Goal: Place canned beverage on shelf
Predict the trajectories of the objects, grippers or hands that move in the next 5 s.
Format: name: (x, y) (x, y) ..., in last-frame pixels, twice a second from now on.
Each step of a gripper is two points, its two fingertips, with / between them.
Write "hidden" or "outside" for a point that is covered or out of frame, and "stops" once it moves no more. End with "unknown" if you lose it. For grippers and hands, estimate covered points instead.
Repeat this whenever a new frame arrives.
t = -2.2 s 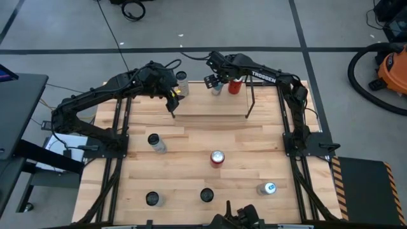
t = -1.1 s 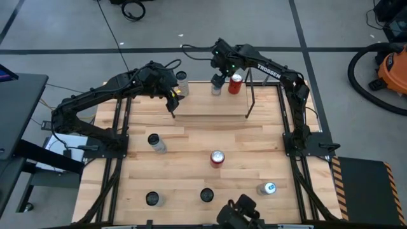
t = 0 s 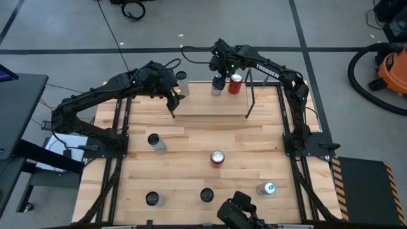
robot's right gripper: (215, 83)/(220, 73) (215, 83)/(219, 75) (216, 82)/(221, 76) (214, 86)/(219, 81) (210, 76)/(214, 71) (215, 74)/(220, 70) (218, 78)/(223, 73) (220, 79)/(226, 75) (213, 82)/(217, 77) (207, 87)/(211, 82) (206, 87)/(210, 82)

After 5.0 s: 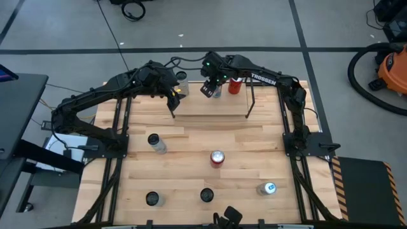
robot's left gripper: (179, 84)/(186, 95) (179, 84)/(186, 95) (179, 84)/(186, 95) (178, 86)/(184, 97) (176, 99)/(181, 111) (165, 120)/(171, 131) (154, 128)/(162, 139) (146, 130)/(155, 141) (152, 133)/(160, 143) (152, 138)/(160, 147) (154, 139)/(161, 147)
robot's right gripper: (206, 87)/(210, 82) (208, 88)/(212, 83) (210, 87)/(214, 82) (208, 91)/(211, 86) (218, 91)/(221, 85) (230, 90)/(233, 82) (234, 89)/(237, 81) (234, 94)/(236, 86) (232, 93)/(235, 86) stops

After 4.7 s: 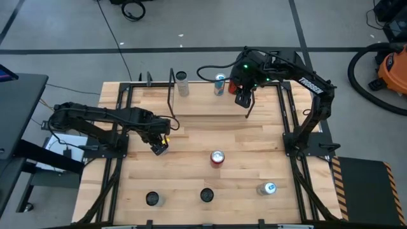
clear bottle with black cap: (158, 144) (159, 144) (177, 121) (188, 97) (195, 93) (197, 94) (198, 96) (197, 97) stops
robot's left gripper: (152, 138)/(160, 147) (154, 140)/(160, 147) (167, 118)/(174, 125) (176, 89)/(183, 95) (187, 83)/(195, 88) (190, 90)/(198, 95) (191, 88)/(199, 93) (192, 88)/(199, 95) (193, 87)/(200, 94) (190, 78)/(198, 86) (184, 80)/(192, 89)
robot's right gripper: (232, 93)/(235, 86) (231, 93)/(234, 85) (230, 92)/(232, 84) (230, 90)/(232, 82) (231, 88)/(233, 80) (230, 87)/(233, 80) (230, 87)/(233, 80) (230, 87)/(233, 80) (230, 87)/(233, 80) (227, 87)/(230, 79) (227, 87)/(230, 79)

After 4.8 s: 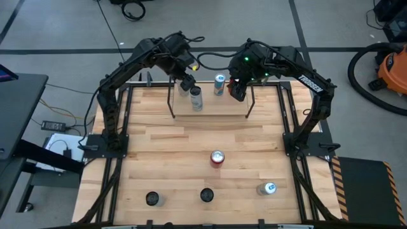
clear bottle with black cap: (196, 99) (196, 99) (196, 99) (196, 99) (196, 98) (196, 98) (196, 96) (201, 92) (203, 89) stops
robot's left gripper: (187, 78)/(194, 86) (183, 81)/(189, 90) (173, 78)/(179, 88) (169, 78)/(174, 89) stops
robot's right gripper: (227, 87)/(230, 79) (220, 84)/(225, 72) (197, 92)/(199, 79) (196, 95)/(199, 84) (196, 96)/(199, 85) (195, 96)/(198, 85) (196, 94)/(199, 84) (203, 89)/(206, 80) (205, 86)/(207, 77) stops

